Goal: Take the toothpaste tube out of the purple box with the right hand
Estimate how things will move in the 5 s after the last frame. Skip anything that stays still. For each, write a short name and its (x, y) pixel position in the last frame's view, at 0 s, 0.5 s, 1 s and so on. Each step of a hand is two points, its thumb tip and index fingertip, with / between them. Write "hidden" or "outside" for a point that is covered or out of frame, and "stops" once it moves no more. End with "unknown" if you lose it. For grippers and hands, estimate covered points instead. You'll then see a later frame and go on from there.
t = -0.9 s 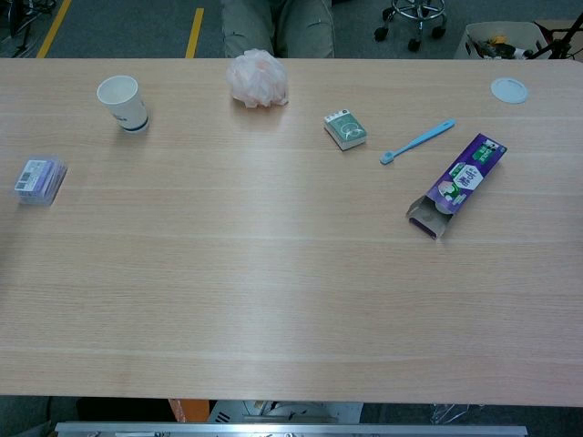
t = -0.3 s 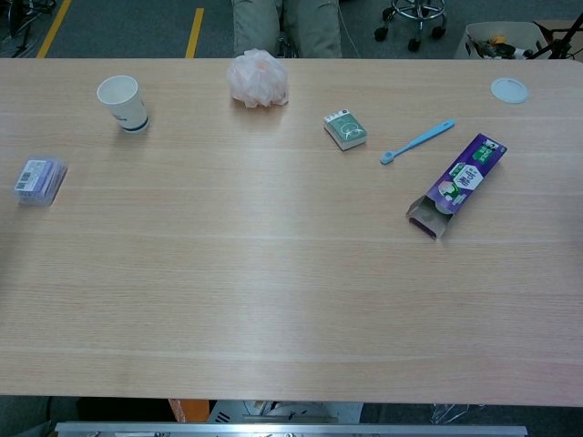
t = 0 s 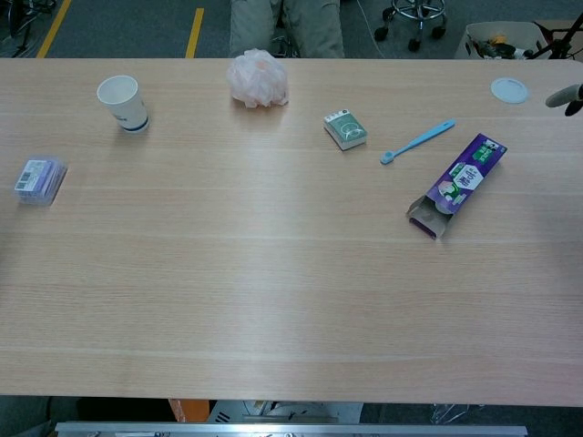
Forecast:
purple toothpaste box: (460, 183) (460, 183) (460, 183) (445, 176) (444, 175) (444, 175) (453, 178) (425, 157) (400, 120) (426, 112) (399, 133)
purple toothpaste tube with white cap: hidden hidden hidden hidden hidden hidden hidden hidden (353, 168) (336, 179) (337, 179)
right robot hand: (581, 166)/(547, 103) (515, 178)/(460, 116) (485, 202)/(428, 149) (445, 195)/(383, 147) (462, 188)/(404, 134) (497, 185)/(453, 144) (493, 194)/(464, 156) (474, 162)/(442, 127) (449, 115)/(407, 79) (471, 113)/(436, 76) (445, 138)/(414, 96)

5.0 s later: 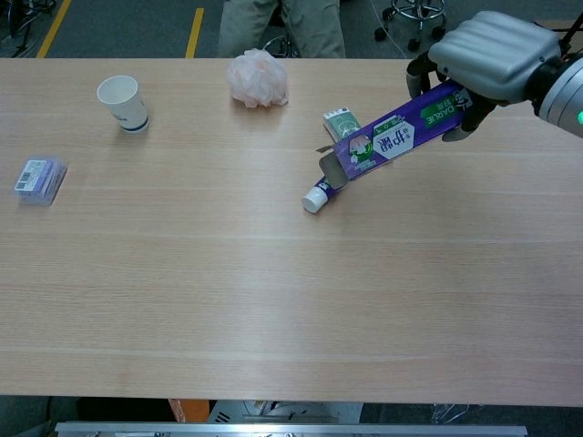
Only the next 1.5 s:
purple toothpaste box: (399, 133) (429, 193) (433, 229) (427, 237)
right robot hand: (445, 138)/(414, 96) (474, 200)/(446, 160) (502, 208)/(461, 139) outside

